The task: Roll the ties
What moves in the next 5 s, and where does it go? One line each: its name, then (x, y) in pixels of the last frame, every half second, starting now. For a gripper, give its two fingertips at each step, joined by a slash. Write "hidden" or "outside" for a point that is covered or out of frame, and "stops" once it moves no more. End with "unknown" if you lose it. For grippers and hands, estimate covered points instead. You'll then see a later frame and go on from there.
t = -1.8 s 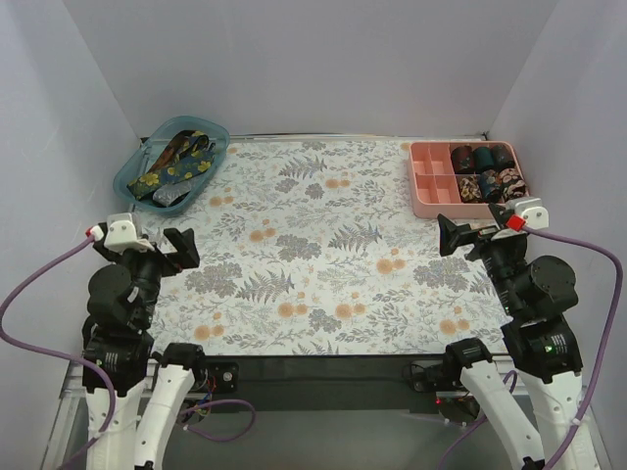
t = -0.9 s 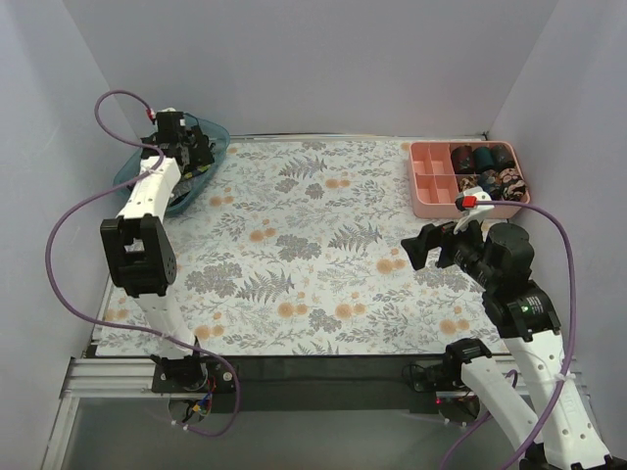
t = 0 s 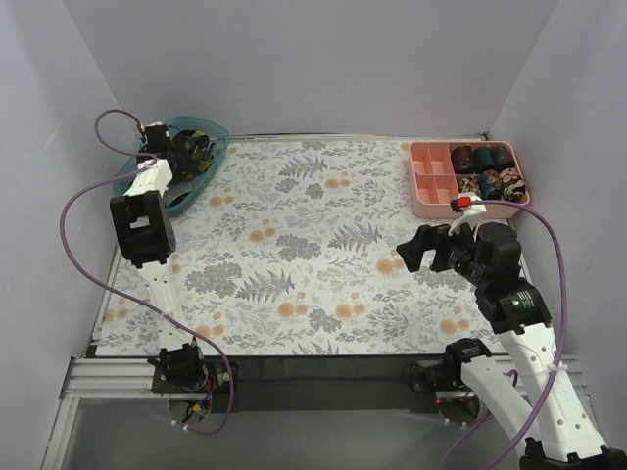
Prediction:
navy tie with yellow flowers: (182, 161) (183, 160) (213, 138) (243, 116) (315, 186) (352, 256) (334, 258) (329, 258) (331, 260) (338, 264) (348, 268)
robot's left gripper: (176, 182)/(186, 162) (185, 168)/(185, 168) (169, 124)/(169, 124) (196, 93)/(196, 93) (311, 148)/(311, 148) (360, 247)/(363, 246) (319, 234)/(324, 231) (253, 243)/(264, 226) (253, 236)/(272, 218) (271, 249)/(294, 236) (279, 252)/(306, 244)
robot's right gripper: (399, 246)/(429, 240) (398, 248)/(428, 243) (398, 249)/(428, 243) (397, 250)/(427, 243) (396, 247)/(426, 238) (390, 256)/(418, 246) (383, 261)/(410, 257) (363, 259)/(392, 251) (350, 258)/(379, 245) (390, 275)/(422, 268) (412, 280)/(440, 292)

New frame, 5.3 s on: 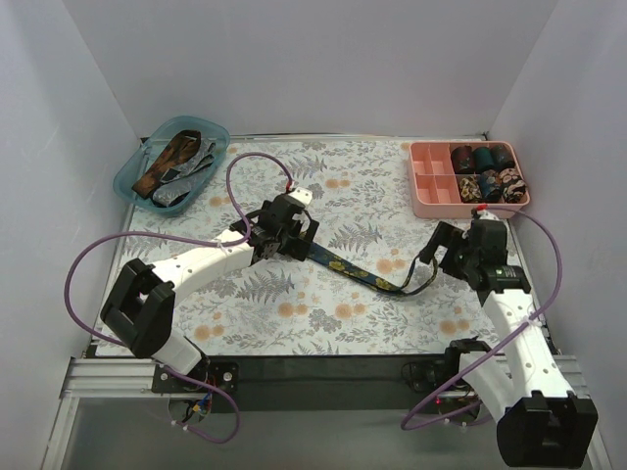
navy tie with yellow flowers: (351, 268) (364, 277) (366, 279) (367, 279) (368, 279) (362, 275) (354, 269) (347, 266) (342, 263) (336, 260) (330, 258)
robot's left gripper: (282, 249)/(309, 241) (279, 249)/(307, 242) (276, 252)/(304, 244) (289, 245)/(315, 241) (288, 239)/(313, 236) (275, 230)/(299, 227) (227, 196)/(251, 187) (295, 224)/(322, 222) (281, 225)/(305, 224) (233, 215)/(256, 210) (225, 206)/(250, 196)
robot's right gripper: (422, 254)/(452, 267) (420, 256)/(449, 270) (419, 283)/(445, 297) (407, 280)/(434, 287) (389, 276)/(393, 276) (393, 293)/(395, 293) (392, 292)/(394, 292) (391, 291)/(393, 291) (390, 290)/(392, 290) (391, 289)/(392, 289) (387, 284)/(396, 284)

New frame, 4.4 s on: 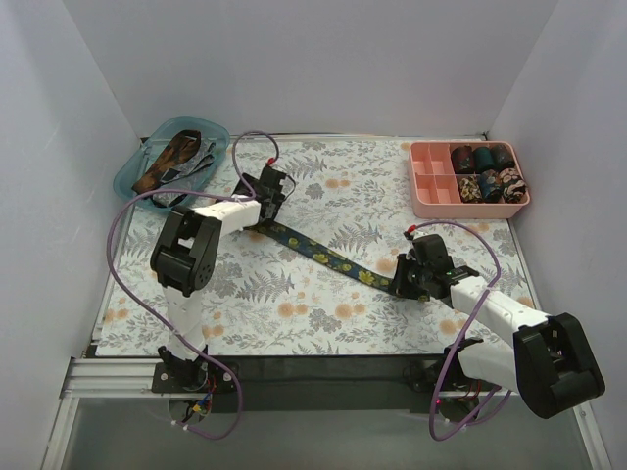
navy tie with yellow flowers: (337, 260) (331, 258) (325, 256) (321, 255) (325, 253) (325, 253) (325, 252) (323, 252) (323, 252) (322, 250) (318, 246)
robot's left gripper: (241, 217)/(264, 212) (223, 206)/(248, 197) (239, 215)/(257, 205) (221, 223)/(236, 210) (226, 222)/(236, 214) (236, 223)/(243, 216) (235, 221)/(241, 214) (239, 213)/(243, 208) (239, 214)/(242, 209) (239, 213)/(239, 213) (220, 203)/(220, 203)
robot's right gripper: (390, 289)/(392, 289) (390, 288)/(396, 288) (376, 257)/(381, 257) (377, 271)/(378, 271) (385, 268)/(386, 268) (387, 267)/(388, 267) (387, 267)/(388, 267) (388, 267)/(388, 267) (388, 267)/(388, 267) (393, 266)/(393, 266) (414, 265)/(414, 265)

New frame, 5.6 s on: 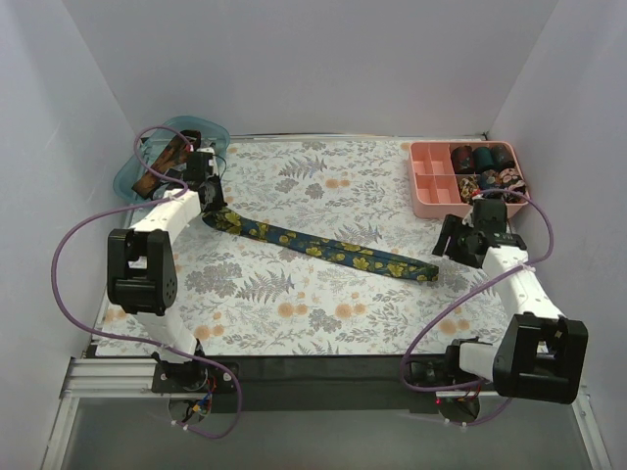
navy tie with yellow flowers: (321, 247) (321, 247) (321, 247) (321, 246) (322, 244) (325, 239) (327, 235) (327, 244) (331, 245) (327, 248) (316, 256)
robot's left gripper: (225, 205)/(225, 205) (228, 201)/(228, 201) (230, 201)/(230, 201) (230, 201)/(230, 201) (230, 204)/(230, 204) (231, 205)/(231, 205) (225, 205)/(225, 205) (221, 218)/(231, 206) (221, 217)/(227, 208) (223, 223)/(223, 223) (191, 252)/(194, 249)
robot's right gripper: (435, 252)/(453, 258) (437, 266)/(447, 270) (427, 272)/(438, 276) (427, 266)/(439, 270) (426, 261)/(442, 264) (430, 259)/(434, 259) (442, 245)/(442, 245) (446, 261)/(446, 261) (454, 263)/(454, 263) (458, 263)/(458, 263) (444, 263)/(445, 263)

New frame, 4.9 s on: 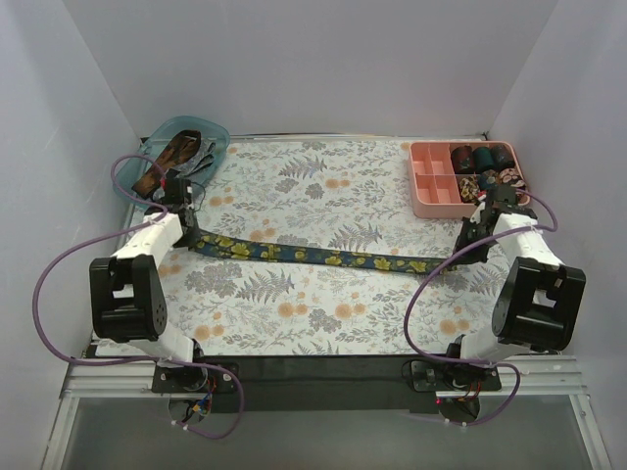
navy tie with yellow flowers: (317, 256) (312, 258) (312, 258) (300, 258) (289, 258) (285, 258) (281, 258) stops
robot's left gripper: (197, 244)/(197, 244) (175, 252)/(191, 232) (208, 244)/(216, 233) (227, 248)/(229, 246) (195, 255)/(195, 255) (240, 225)/(264, 215) (323, 253)/(344, 263) (332, 261)/(344, 268) (338, 266)/(343, 269) stops
robot's right gripper: (450, 262)/(450, 262) (434, 255)/(452, 261) (432, 249)/(452, 253) (428, 252)/(448, 256) (419, 253)/(439, 256) (412, 246)/(443, 249) (412, 245)/(443, 249) (410, 249)/(440, 252) (412, 248)/(429, 250) (413, 256)/(425, 257) (412, 258)/(417, 259)

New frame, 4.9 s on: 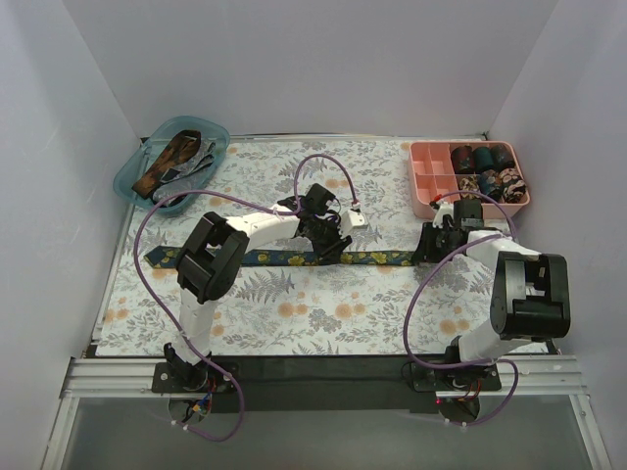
navy tie with yellow flowers: (279, 258) (281, 258) (284, 260) (291, 262) (298, 263) (302, 263) (299, 263) (295, 263) stops
robot's left gripper: (339, 267)/(344, 269) (340, 269)/(344, 271) (338, 272)/(346, 275) (321, 270)/(337, 273) (330, 267)/(335, 267) stops
robot's right gripper: (413, 258)/(417, 259) (411, 252)/(417, 253) (414, 247)/(414, 247) (426, 260)/(426, 260) (436, 261)/(436, 261) (439, 260)/(439, 260) (428, 256)/(428, 256) (401, 262)/(401, 262) (392, 262)/(392, 262) (397, 261)/(397, 261) (389, 262)/(389, 262)

